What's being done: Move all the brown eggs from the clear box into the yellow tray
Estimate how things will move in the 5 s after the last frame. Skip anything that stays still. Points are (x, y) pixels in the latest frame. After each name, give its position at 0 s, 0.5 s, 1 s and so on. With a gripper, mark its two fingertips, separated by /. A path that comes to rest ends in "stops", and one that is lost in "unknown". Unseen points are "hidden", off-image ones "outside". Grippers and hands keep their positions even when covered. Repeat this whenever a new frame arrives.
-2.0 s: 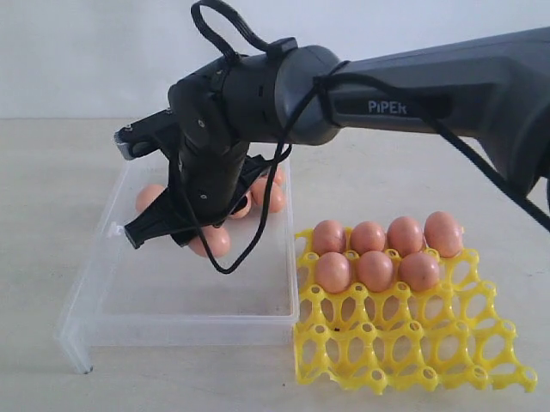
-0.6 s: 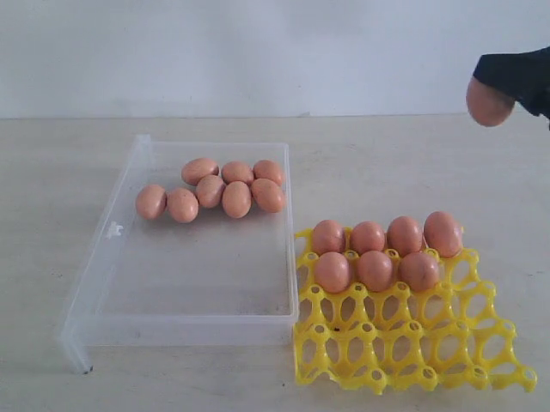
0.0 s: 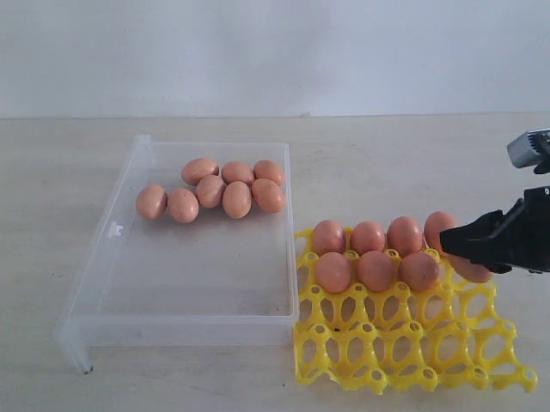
brown egg: (469, 263) (462, 259) (461, 256) (458, 264) stops
robot's right gripper: (443, 240)/(472, 232) (440, 238)/(469, 230) (440, 233)/(469, 227) (437, 241)/(469, 232) (439, 228)/(472, 222) (354, 110)/(373, 108) (189, 97)/(233, 81) (58, 207)/(101, 196) (150, 148)/(174, 132) (336, 182)/(353, 161) (231, 164)/(263, 140)

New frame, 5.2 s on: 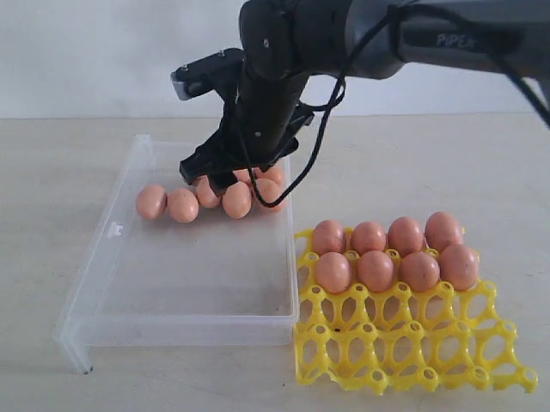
brown egg: (236, 199) (236, 199) (237, 200) (239, 205) (206, 163) (205, 106) (220, 69) hidden (490, 109) (341, 249) (337, 251)
brown egg: (182, 205) (182, 205) (184, 205) (191, 205) stops
brown egg: (151, 202) (151, 202) (152, 202) (160, 202) stops
robot's right gripper: (217, 189)/(261, 166) (201, 191)/(245, 179) (209, 198)/(253, 186) (224, 211)/(256, 205) (220, 197)/(253, 188) (52, 110)/(101, 94) (354, 44)/(402, 46) outside (410, 117)/(423, 130) (319, 263)/(341, 245) (314, 266)/(335, 248)

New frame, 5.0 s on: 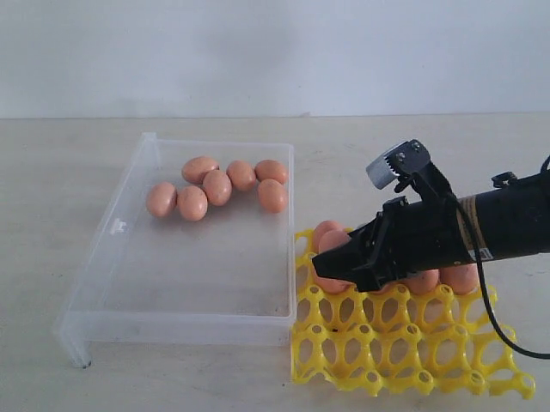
brown egg: (337, 251) (335, 251) (332, 248) (323, 258) (321, 274) (325, 293) (334, 307) stops
robot's right gripper: (314, 266)/(335, 248) (315, 269)/(333, 244) (313, 269)/(331, 244) (305, 270)/(318, 238) (301, 312)/(310, 275) (305, 316)/(315, 277) (296, 309)/(312, 263) (321, 221)/(325, 217) (528, 143)/(528, 143) (374, 280)/(374, 280) (366, 281)/(366, 281)

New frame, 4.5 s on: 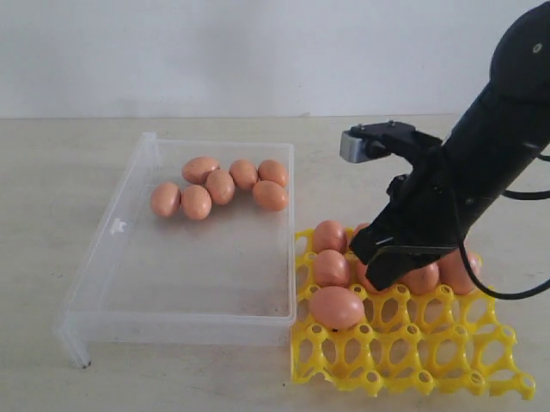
robot's right gripper: (374, 280)/(374, 280) (366, 281)/(366, 281) (360, 292)/(360, 292) (359, 302)/(359, 302) (337, 188)/(337, 188) (226, 174)/(226, 174) (213, 208)/(244, 173) (248, 208)/(277, 181) (253, 210)/(277, 192) (196, 113)/(231, 104) (525, 19)/outside

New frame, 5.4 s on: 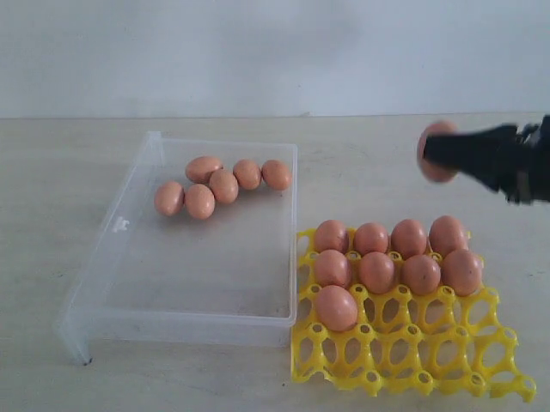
brown egg: (438, 152) (403, 220) (374, 277) (370, 291) (367, 290) (377, 307) (382, 311) stops
robot's right gripper: (426, 147)/(442, 151) (353, 283)/(368, 263) (360, 286)/(380, 267) (355, 310)/(375, 286) (351, 302)/(373, 280) (346, 305)/(373, 275) (335, 218)/(342, 210) (290, 127)/(290, 127) (168, 131)/(169, 130) (179, 170)/(221, 154) (170, 182)/(211, 169)

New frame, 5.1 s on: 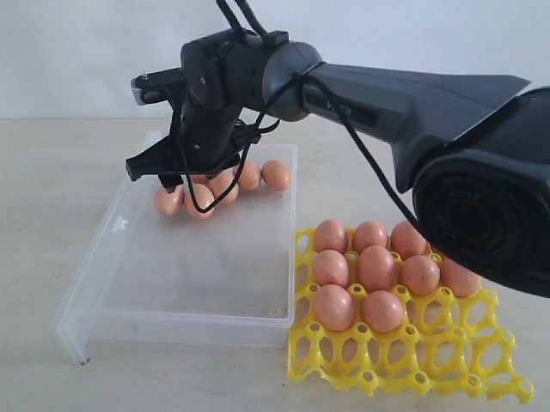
brown egg: (199, 202) (199, 204) (155, 169) hidden hidden hidden hidden hidden (441, 251) (421, 282) (424, 282)
brown egg: (169, 198) (164, 181) (179, 181) (185, 182) stops
brown egg: (223, 186) hidden (227, 189) (219, 199) (226, 199) (233, 193) stops
robot's right gripper: (169, 185)/(209, 172) (180, 217)/(218, 203) (171, 211)/(208, 202) outside outside outside outside (434, 143)/(452, 144) (411, 263)/(442, 249) (400, 305)/(418, 273) (402, 303)/(421, 273)

